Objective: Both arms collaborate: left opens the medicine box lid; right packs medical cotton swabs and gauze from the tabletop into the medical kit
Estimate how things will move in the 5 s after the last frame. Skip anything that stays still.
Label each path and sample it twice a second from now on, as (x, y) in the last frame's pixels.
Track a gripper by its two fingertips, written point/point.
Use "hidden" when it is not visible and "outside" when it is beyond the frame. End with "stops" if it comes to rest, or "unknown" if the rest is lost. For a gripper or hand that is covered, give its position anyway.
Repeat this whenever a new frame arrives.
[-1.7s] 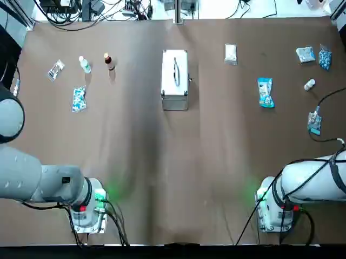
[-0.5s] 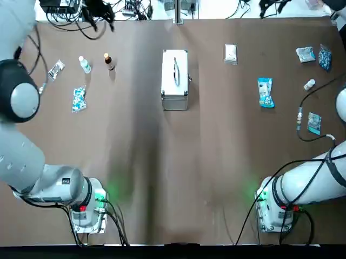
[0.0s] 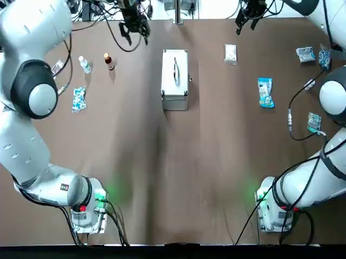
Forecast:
silver medicine box lid: (175, 74) (175, 74) (175, 74) (175, 74) (175, 74) (175, 74) (175, 74) (174, 73) (173, 71) (170, 68) (167, 66)
left gripper: (130, 45)/(147, 45) (148, 55)/(165, 54) (161, 63)/(177, 62) (165, 66)/(178, 65) (169, 69)/(178, 68) (172, 70)/(176, 69) (173, 70)/(176, 70) (173, 69)/(175, 69) (170, 67)/(173, 67) (166, 64)/(169, 64) (162, 63)/(164, 63)
right gripper: (238, 35)/(252, 30) (234, 41)/(239, 35) (228, 49)/(228, 36) (216, 67)/(213, 54) (204, 84)/(200, 71) (197, 86)/(193, 73) (193, 87)/(189, 75) (192, 86)/(189, 76) stops

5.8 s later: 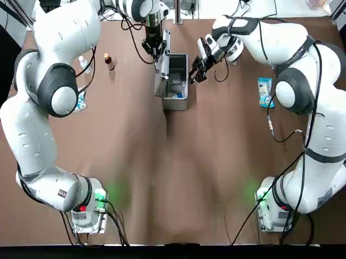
silver medicine box lid: (163, 64) (160, 63) (156, 63) stops
left gripper: (155, 62)/(157, 62) (151, 61)/(153, 61) (138, 57)/(147, 56) (122, 46)/(138, 47) (99, 25)/(116, 27) (81, 12)/(98, 15) outside outside outside outside outside
right gripper: (191, 83)/(190, 77) (191, 83)/(190, 77) (191, 83)/(190, 77) (191, 84)/(190, 77) (193, 86)/(189, 74) (204, 75)/(199, 61) (225, 50)/(218, 38) (237, 35)/(232, 23) (243, 26)/(243, 14) (253, 12)/(258, 5) (267, 8)/(284, 3)

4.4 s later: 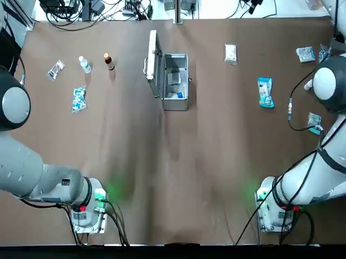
blue cotton swab packet: (265, 92) (265, 92) (265, 92) (265, 92) (265, 92) (265, 92) (265, 93) (265, 93) (261, 84) (236, 59) (202, 59)
right gripper: (250, 13)/(253, 5) (264, 7)/(280, 2) (275, 18)/(293, 16) (268, 48)/(284, 48) (264, 74)/(278, 74) (260, 85)/(273, 86) (259, 92)/(270, 93) (261, 94)/(267, 95) (258, 86)/(261, 86) (234, 59)/(237, 60) (200, 58)/(204, 59)

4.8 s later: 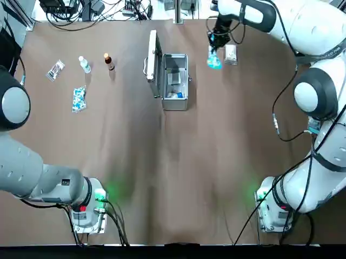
blue cotton swab packet: (214, 51) (186, 70) (176, 79) (176, 82) stops
right gripper: (211, 51)/(215, 52) (184, 67)/(187, 69) (173, 72)/(180, 74) (170, 70)/(183, 73) (191, 55)/(204, 58) (213, 39)/(227, 41) (223, 42)/(237, 43) (226, 48)/(239, 49) (225, 52)/(238, 53) (225, 53)/(237, 54) (227, 53)/(234, 54)

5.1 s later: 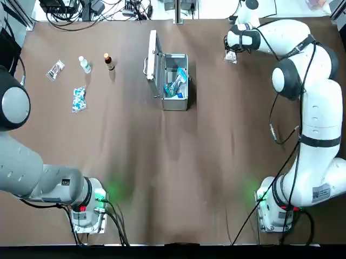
white gauze packet: (230, 54) (228, 50) (207, 49) (186, 51) (176, 65) (175, 70) (174, 76) (173, 79) stops
right gripper: (228, 53)/(234, 54) (226, 47)/(230, 48) (205, 44)/(209, 45) (185, 45)/(189, 46) (176, 59)/(180, 60) (181, 54)/(189, 56) (185, 49)/(198, 53) (196, 42)/(212, 46) (220, 30)/(236, 33) (243, 19)/(260, 20) outside

